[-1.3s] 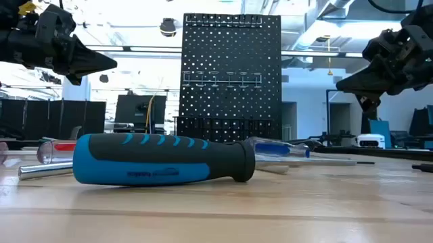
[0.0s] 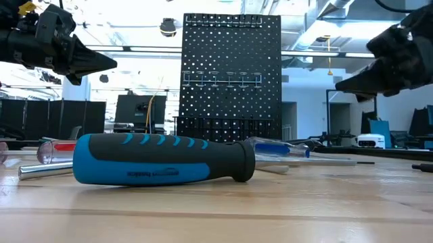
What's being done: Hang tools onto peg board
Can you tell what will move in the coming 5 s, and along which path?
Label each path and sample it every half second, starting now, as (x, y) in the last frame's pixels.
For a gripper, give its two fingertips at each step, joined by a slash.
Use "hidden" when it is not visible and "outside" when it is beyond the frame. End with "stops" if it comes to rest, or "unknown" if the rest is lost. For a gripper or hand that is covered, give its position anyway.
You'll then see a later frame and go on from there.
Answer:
small metal scraper: (272, 158) (272, 158) (272, 158) (272, 158) (272, 158) (272, 158) (272, 157) (260, 123) (244, 93) (237, 105) (240, 118)
robot's right gripper: (337, 89)/(337, 90) (331, 72)/(331, 73) (339, 5)/(338, 6) outside (273, 21)/(267, 29) (285, 145)/(273, 145) (281, 176)/(271, 171) (273, 163)/(271, 163) (239, 87)/(240, 87) (238, 106)/(239, 105) (239, 110)/(240, 108)

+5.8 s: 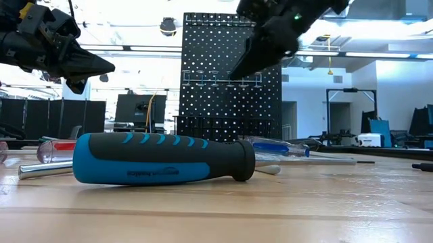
orange-handled tool: (237, 165) (240, 151) (244, 136) (248, 122) (244, 127) (240, 132) (238, 137) (244, 142) stops
robot's right gripper: (232, 81)/(230, 80) (253, 158)/(255, 158) (271, 191)/(273, 186) (272, 129)/(272, 129) (245, 92)/(245, 91) (235, 104)/(235, 102) (231, 108)/(232, 101) (248, 101)/(246, 93) (331, 106)/(333, 103) (294, 133)/(294, 133) (286, 135)/(286, 135)

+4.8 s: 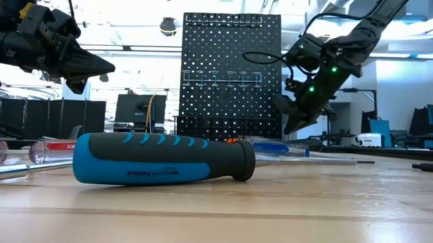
slim black tool: hidden hidden hidden hidden hidden hidden hidden hidden (236, 32) (242, 14) (242, 19)
robot's left gripper: (112, 76)/(112, 76) (112, 76)/(112, 76) (112, 76)/(112, 76) (112, 76)/(112, 76) (112, 76)/(112, 76) (113, 76)/(113, 76) (113, 76)/(113, 76) (108, 39)/(108, 39) (147, 38)/(144, 36) (239, 52)/(239, 49) (250, 28)/(251, 24)
robot's right gripper: (286, 133)/(286, 133) (284, 146)/(284, 146) (270, 145)/(270, 145) (283, 131)/(283, 131) (346, 104)/(345, 104) outside outside (293, 68)/(293, 69) outside outside outside

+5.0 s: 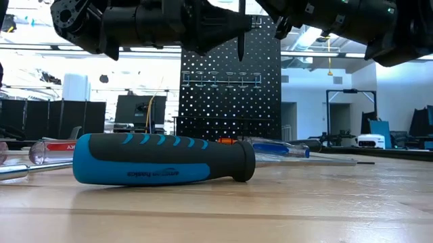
slim black tool: (242, 19) (222, 61) (204, 87) (200, 92) (204, 95) (223, 102) (225, 100) (228, 107) (230, 117) (229, 137) (229, 137)
robot's left gripper: (250, 28)/(251, 24) (234, 72)/(234, 73) (197, 107)/(196, 107) (196, 107)/(195, 108) (194, 108)/(194, 110) (159, 87)/(159, 92) (156, 79)/(157, 82) (158, 78)/(159, 81) (158, 78)/(159, 81) (157, 78)/(158, 82) (140, 90)/(139, 94)
robot's right gripper: outside (237, 5)/(237, 10) (237, 55)/(241, 57) (220, 68)/(224, 69) (223, 77)/(224, 78) (239, 85)/(239, 86) (240, 95)/(240, 96) (241, 98)/(242, 100) (245, 106)/(250, 111) (253, 75)/(259, 80) (267, 72)/(261, 81)

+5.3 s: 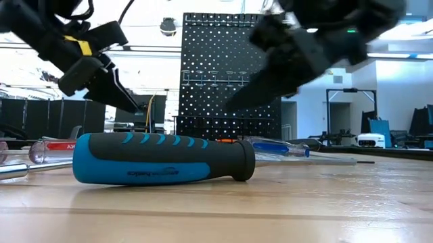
black wire brush: hidden hidden hidden hidden hidden hidden (255, 153) (253, 150) (250, 148) (240, 148) (250, 148)
clear and blue screwdriver: (272, 149) (273, 149) (283, 149) (283, 149) (283, 149) (284, 150) (285, 150) (288, 151) (290, 150) (300, 146) (295, 151)
robot's left gripper: (137, 106)/(136, 109) (137, 108)/(137, 111) (137, 108)/(137, 111) (136, 110)/(135, 113) (134, 112)/(134, 115) (133, 113)/(133, 116) (133, 113)/(133, 115) (132, 114)/(131, 117) stops
robot's right gripper: (230, 104)/(226, 111) (215, 159)/(207, 158) (197, 151)/(197, 145) (196, 169)/(193, 165) (258, 142)/(255, 141) (264, 170)/(264, 168) (252, 165)/(257, 160) (257, 171)/(261, 166) (245, 165)/(250, 161) (223, 172)/(230, 169) (240, 184)/(240, 183)

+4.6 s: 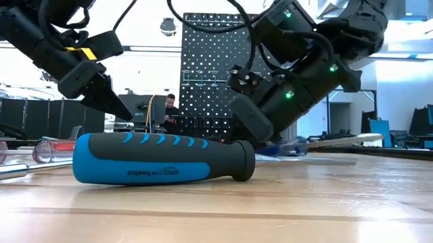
black wire brush: (238, 148) (253, 147) (282, 125) (266, 110) (235, 111) (230, 122) (226, 134) stops
clear and blue screwdriver: (302, 145) (294, 153) stops
clear and red screwdriver: (78, 153) (70, 153) stops
robot's left gripper: (131, 115)/(131, 117) (129, 113)/(131, 113) (129, 112)/(130, 112) (131, 110)/(132, 113) (132, 111)/(132, 114) (132, 111)/(132, 114) (131, 112)/(132, 115) (131, 112)/(132, 114) (132, 108)/(132, 109) (131, 104)/(130, 106) (130, 105)/(130, 107)
robot's right gripper: (227, 180)/(232, 177) (243, 179)/(244, 178) (298, 128)/(297, 127) (268, 93)/(269, 93) (235, 109)/(235, 108) (233, 115)/(235, 110) (242, 91)/(245, 86) (228, 80)/(229, 81) (157, 123)/(157, 124) (117, 133)/(129, 138) (102, 148)/(112, 151)

